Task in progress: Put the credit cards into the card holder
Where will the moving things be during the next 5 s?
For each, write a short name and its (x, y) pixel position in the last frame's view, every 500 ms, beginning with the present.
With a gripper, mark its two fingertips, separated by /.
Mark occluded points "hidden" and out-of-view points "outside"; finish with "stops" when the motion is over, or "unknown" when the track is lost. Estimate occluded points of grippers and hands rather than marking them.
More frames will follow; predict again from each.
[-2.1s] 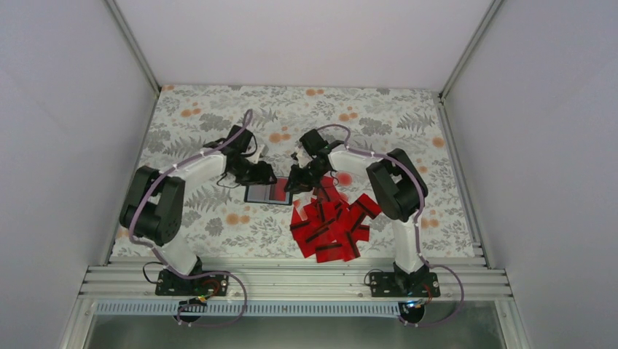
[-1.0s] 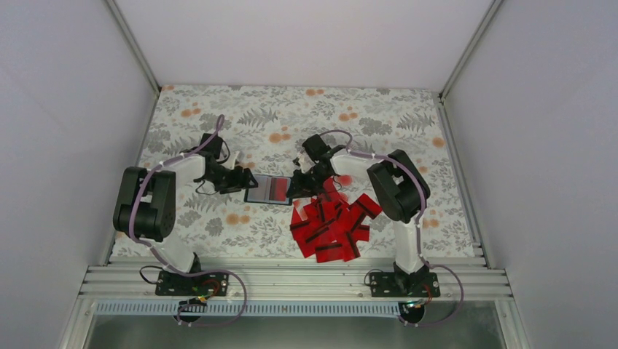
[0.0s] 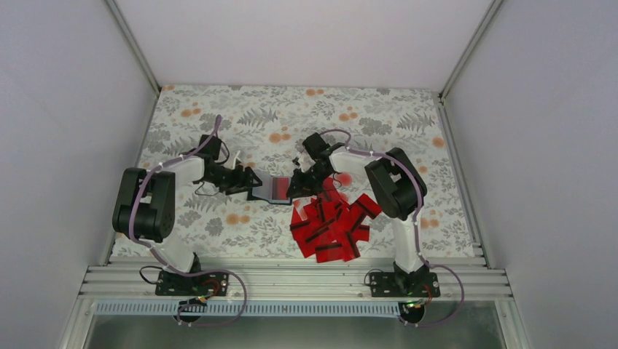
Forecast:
black card holder: (269, 188) (271, 187) (273, 186) (277, 186) stops
robot's left gripper: (248, 189)/(262, 184) (250, 187)/(263, 182) (255, 183)/(268, 178) (268, 182)/(280, 177) (277, 177)/(289, 174) (281, 181)/(292, 178) (276, 183)/(281, 182) (276, 184)/(282, 184) (277, 184)/(283, 185) (272, 181)/(282, 183) (270, 182)/(280, 185)
robot's right gripper: (288, 196)/(292, 197) (287, 196)/(291, 197) (287, 196)/(291, 197) (287, 196)/(291, 196) (289, 188)/(293, 188) (302, 180)/(307, 181) (307, 188)/(312, 189) (305, 185)/(309, 186) (302, 185)/(306, 186) (296, 183)/(300, 184) (291, 181)/(294, 182)

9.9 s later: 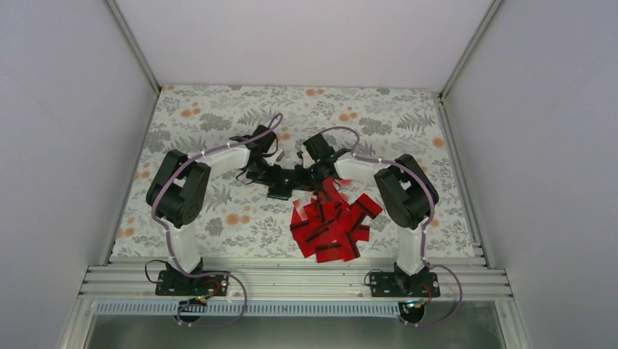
robot's left gripper: (271, 184)/(279, 186) (271, 184)/(279, 186) (271, 184)/(279, 186) (271, 184)/(279, 186) (271, 184)/(279, 186) (271, 184)/(279, 186) (271, 184)/(279, 186) (271, 184)/(279, 186) (271, 184)/(279, 186) (271, 183)/(279, 185) (251, 152)/(272, 156)
robot's right gripper: (289, 186)/(293, 187) (283, 185)/(287, 186) (279, 185)/(282, 186) (289, 174)/(292, 174) (290, 181)/(293, 182) (287, 182)/(290, 184) (284, 182)/(287, 183) (285, 182)/(287, 183) (284, 183)/(285, 183) (284, 183)/(285, 183) (272, 127)/(297, 128)

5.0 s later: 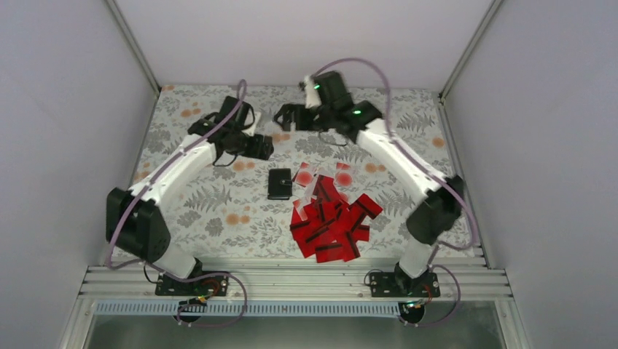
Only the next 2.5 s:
robot's left gripper: (247, 146)/(272, 150) (191, 121)/(228, 125) (184, 168)/(218, 170) (181, 168)/(212, 168) (196, 135)/(225, 142) (196, 139)/(224, 146)
robot's right gripper: (276, 118)/(303, 119) (362, 101)/(402, 101) (378, 167)/(411, 166) (380, 156)/(409, 156) (379, 149)/(407, 147) (378, 149)/(407, 146)

